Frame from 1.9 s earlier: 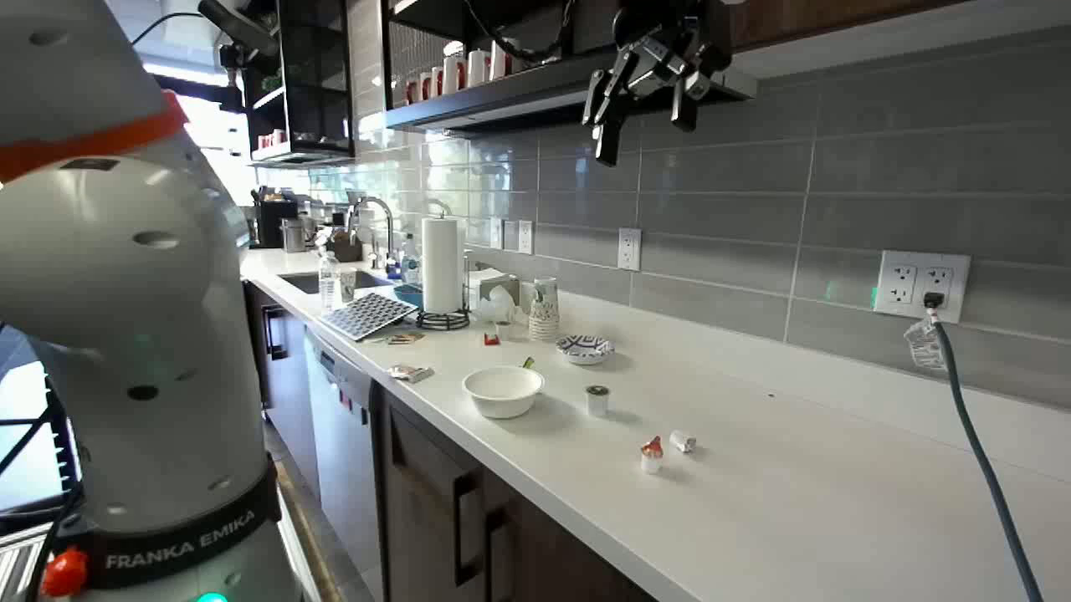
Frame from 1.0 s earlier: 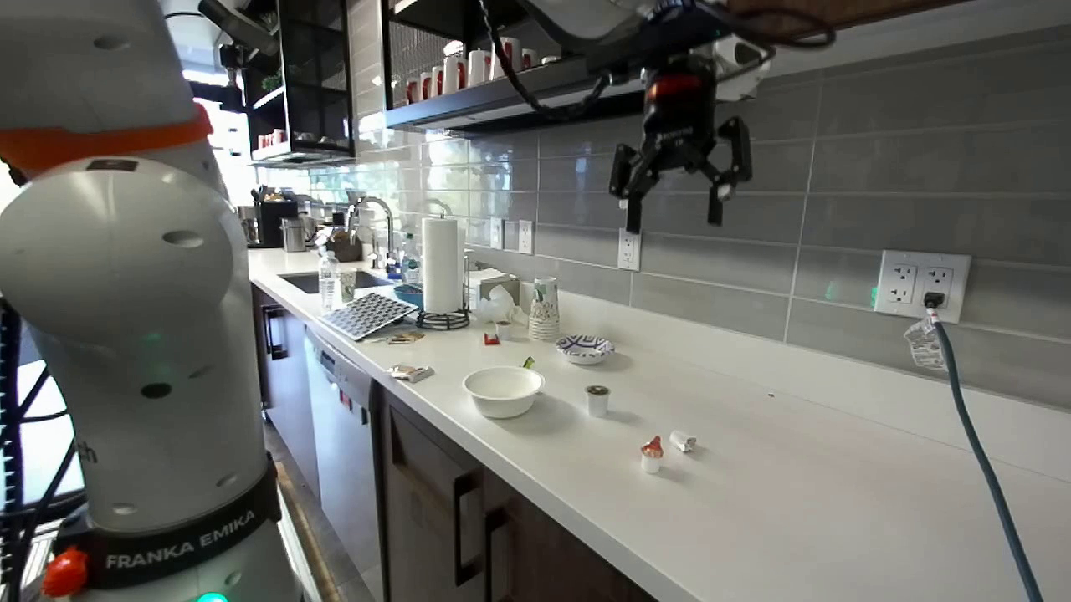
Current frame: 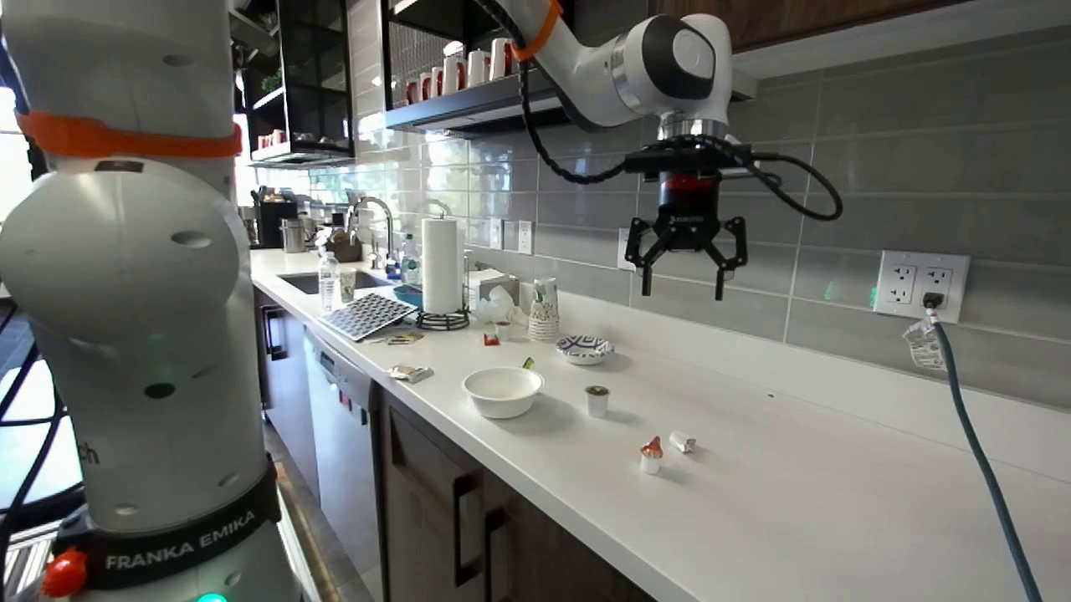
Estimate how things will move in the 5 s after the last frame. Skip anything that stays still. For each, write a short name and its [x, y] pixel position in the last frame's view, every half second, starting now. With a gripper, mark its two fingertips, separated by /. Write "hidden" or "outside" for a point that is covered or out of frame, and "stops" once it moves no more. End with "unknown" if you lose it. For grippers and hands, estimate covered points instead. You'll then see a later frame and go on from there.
gripper: [720, 298]/[652, 295] [677, 328]/[620, 320] [659, 342]/[604, 330] [633, 364]/[580, 350] [610, 385]/[562, 372] [607, 392]/[559, 380] [604, 403]/[558, 393] [609, 402]/[565, 396] [610, 404]/[569, 399] [616, 403]/[573, 399] [613, 408]/[578, 404]

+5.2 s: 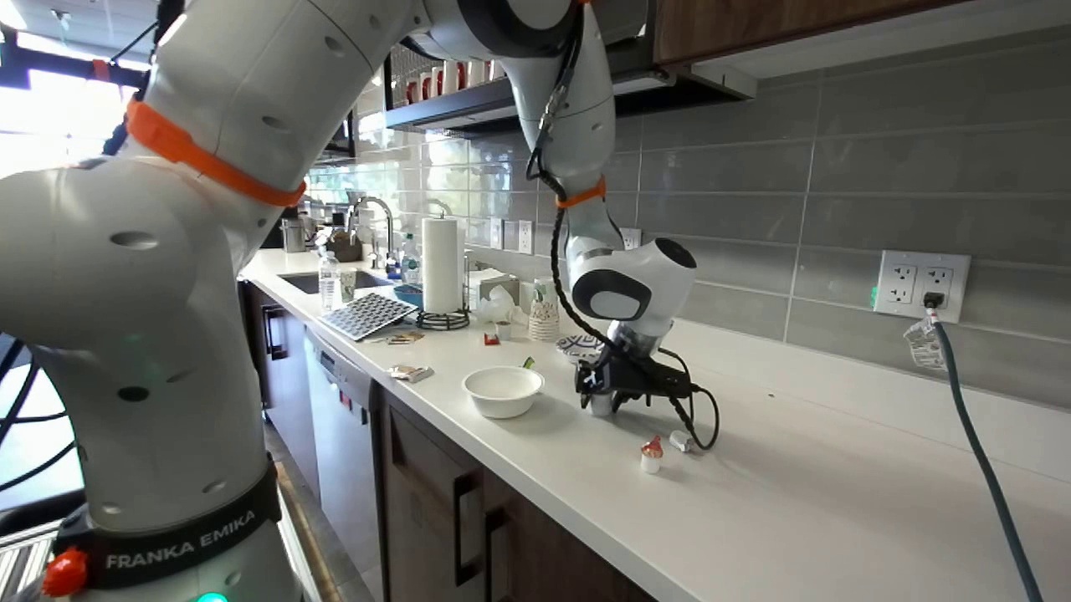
white coffee pod with dark top: [601, 401] [599, 400] [598, 393] [596, 386] [583, 380] [565, 373] [546, 366] [530, 361] stops
gripper: [612, 408]/[583, 405] [606, 407]/[587, 406] [597, 404]/[580, 403] [599, 398]/[582, 398] [593, 393]/[576, 393] [577, 385]/[559, 385] [558, 380]/[540, 378] [541, 375]/[524, 372] [534, 377]/[517, 373] stops

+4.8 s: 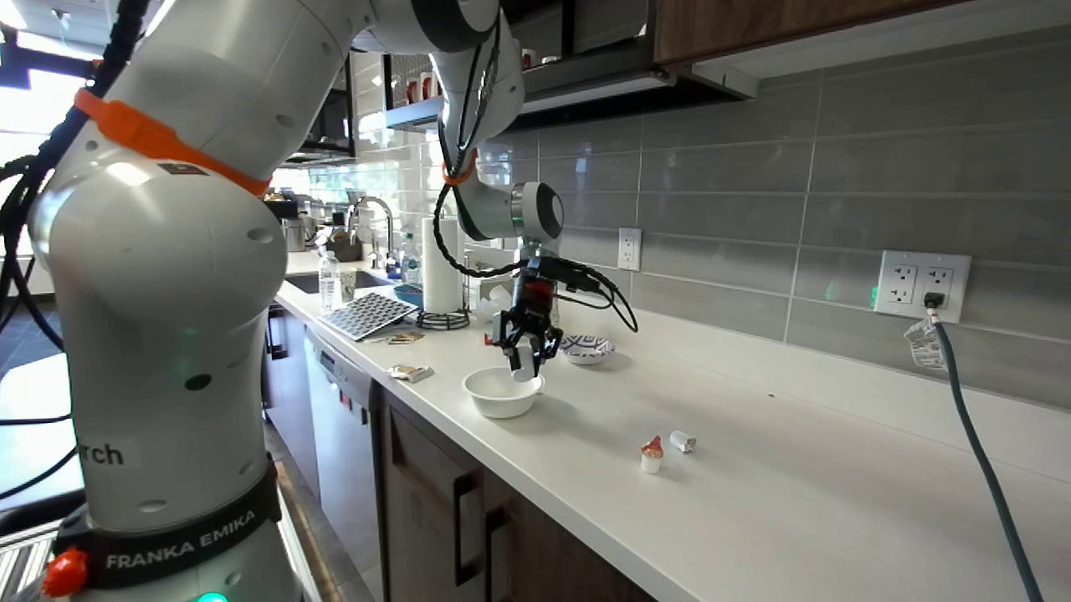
white coffee pod with dark top: [524, 365] [522, 361] [520, 358] [519, 354] [518, 349] [517, 343] [516, 338] [515, 333] [518, 326] [525, 317] [522, 309]
gripper: [535, 377]/[518, 373] [523, 375]/[506, 370] [524, 368]/[508, 362] [531, 363]/[515, 357] [529, 350]/[513, 343] [531, 349]/[514, 342] [531, 347]/[514, 341] [526, 339]/[509, 337] [534, 331]/[517, 333] [543, 320]/[528, 324] [536, 307]/[521, 310]

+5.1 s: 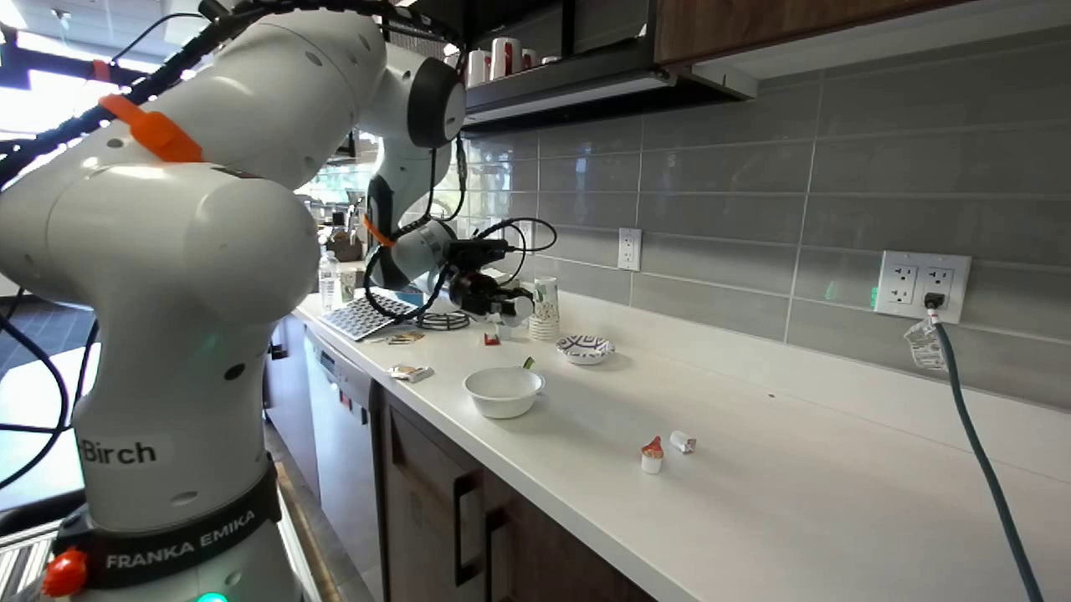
white coffee pod with dark top: [520, 308] [519, 308] [519, 308] [519, 308] [518, 308] [517, 308] [512, 294] [509, 280] [509, 271] [513, 270] [524, 278]
gripper: [535, 306]/[520, 309] [533, 307]/[517, 309] [533, 307]/[517, 309] [533, 307]/[517, 309] [533, 307]/[517, 309] [532, 307]/[517, 308] [528, 297]/[513, 297] [524, 278]/[510, 276] [523, 268]/[509, 265] [526, 266]/[512, 264] [539, 277]/[525, 276]

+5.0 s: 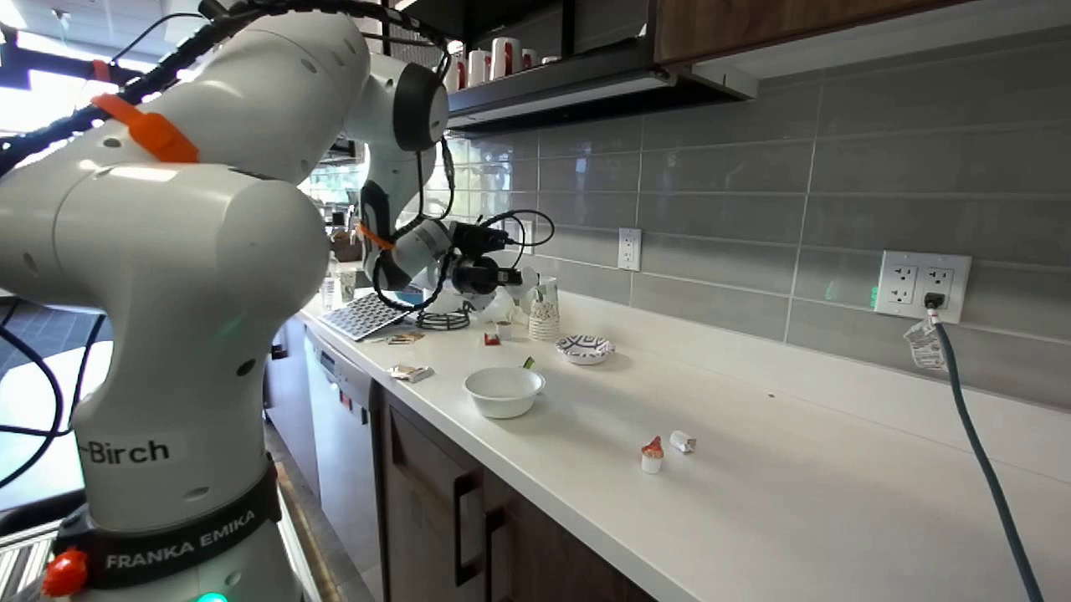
white coffee pod with dark top: [524, 278] [538, 300] [549, 320] [559, 332] [561, 334] [558, 334] [549, 332] [536, 328] [546, 330] [561, 332] [575, 334]
gripper: [539, 277]/[525, 276] [552, 301]/[538, 303] [565, 318]/[550, 323] [575, 334]/[559, 342] [581, 334]/[564, 343] [578, 337]/[559, 346] [559, 342]/[541, 348] [548, 342]/[532, 344] [547, 322]/[532, 324] [553, 323]/[538, 324] [588, 340]/[572, 341]

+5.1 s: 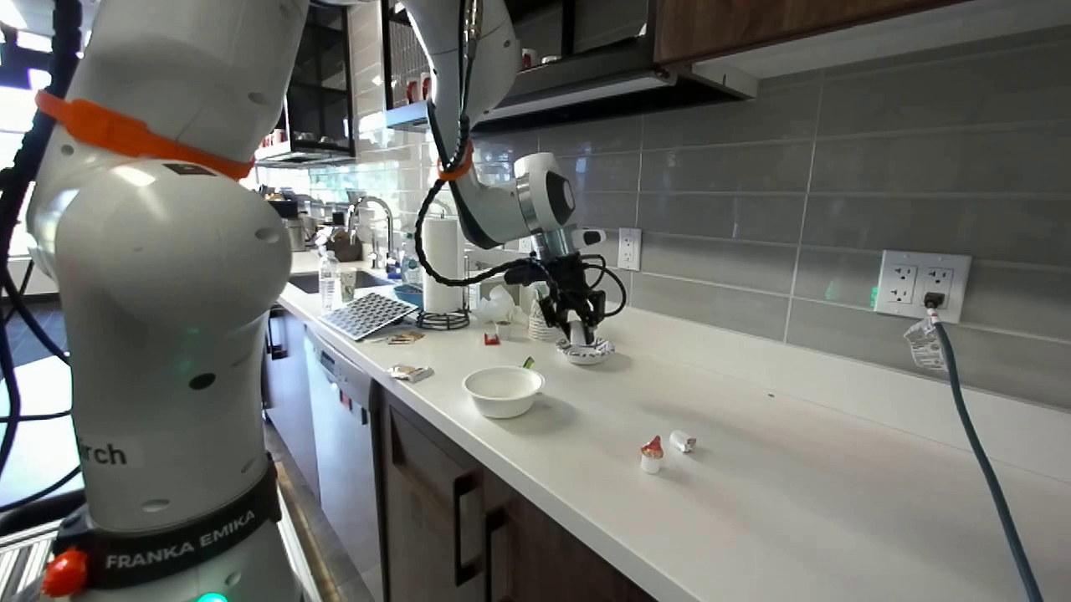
white coffee pod with dark top: [577, 334] [583, 361] [587, 388] [589, 406] [597, 406] [597, 406] [597, 406] [601, 406] stops
gripper: [591, 343]/[576, 343] [600, 371]/[585, 370] [600, 397]/[584, 394] [601, 418]/[581, 413] [611, 398]/[573, 392] [615, 389]/[574, 392] [617, 393]/[577, 395] [625, 395]/[587, 395] [626, 394]/[589, 395] [626, 406]/[596, 406] [627, 409]/[603, 409]

